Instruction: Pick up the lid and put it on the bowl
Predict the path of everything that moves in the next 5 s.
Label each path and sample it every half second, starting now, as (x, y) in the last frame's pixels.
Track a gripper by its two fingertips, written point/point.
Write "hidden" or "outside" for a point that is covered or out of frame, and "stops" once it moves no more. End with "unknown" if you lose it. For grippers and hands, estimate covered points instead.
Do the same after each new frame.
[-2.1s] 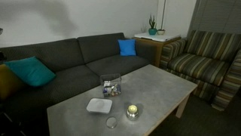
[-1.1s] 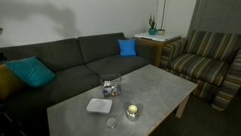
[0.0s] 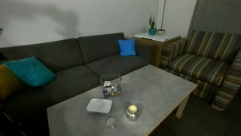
gripper: outside outside (14, 5)/(4, 7) (18, 9)/(9, 10) (53, 30)/(43, 29) (60, 37)/(50, 35) (60, 37)/(50, 35) (65, 41)/(55, 39) (76, 55)/(66, 53) (79, 67)/(69, 64) (79, 67)/(69, 64)

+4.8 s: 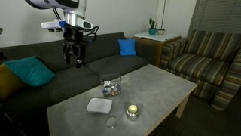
gripper: (79, 67)/(69, 64) (79, 67)/(69, 64) (86, 75)/(76, 73) (97, 89)/(86, 86) (100, 92)/(88, 90) (102, 93)/(91, 90) (105, 99)/(94, 95) (104, 103)/(93, 99) (105, 105)/(94, 101) (106, 103)/(98, 101) (106, 102)/(100, 100)

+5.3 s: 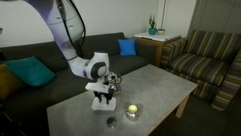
white rectangular lid: (104, 104) (110, 100) (111, 91) (109, 80) (106, 69) (107, 70) (108, 72) (110, 74) (111, 76) (109, 79) (109, 79)
gripper: (108, 103)/(101, 102) (114, 99)/(107, 99) (114, 89)/(107, 90) (113, 78)/(106, 79) (109, 67)/(102, 68) (111, 64)/(104, 65) (111, 70)/(105, 70) (113, 73)/(107, 73) (115, 74)/(108, 75) (113, 76)/(106, 77) (113, 77)/(105, 78)

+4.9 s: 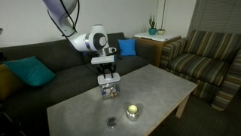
gripper: (113, 77)/(106, 78) (115, 77)/(104, 78) (114, 76)/(103, 78) (112, 72)/(101, 74) (109, 73)/(104, 74) (107, 74)/(107, 74) (107, 77)/(107, 77) (108, 77)/(108, 77) (108, 78)/(108, 78) (109, 78)/(109, 78) (111, 78)/(111, 78)

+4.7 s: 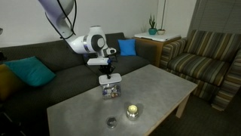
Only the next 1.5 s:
gripper: (110, 78)/(110, 78) (111, 77)/(111, 77) (111, 74)/(111, 74) (112, 72)/(106, 72)

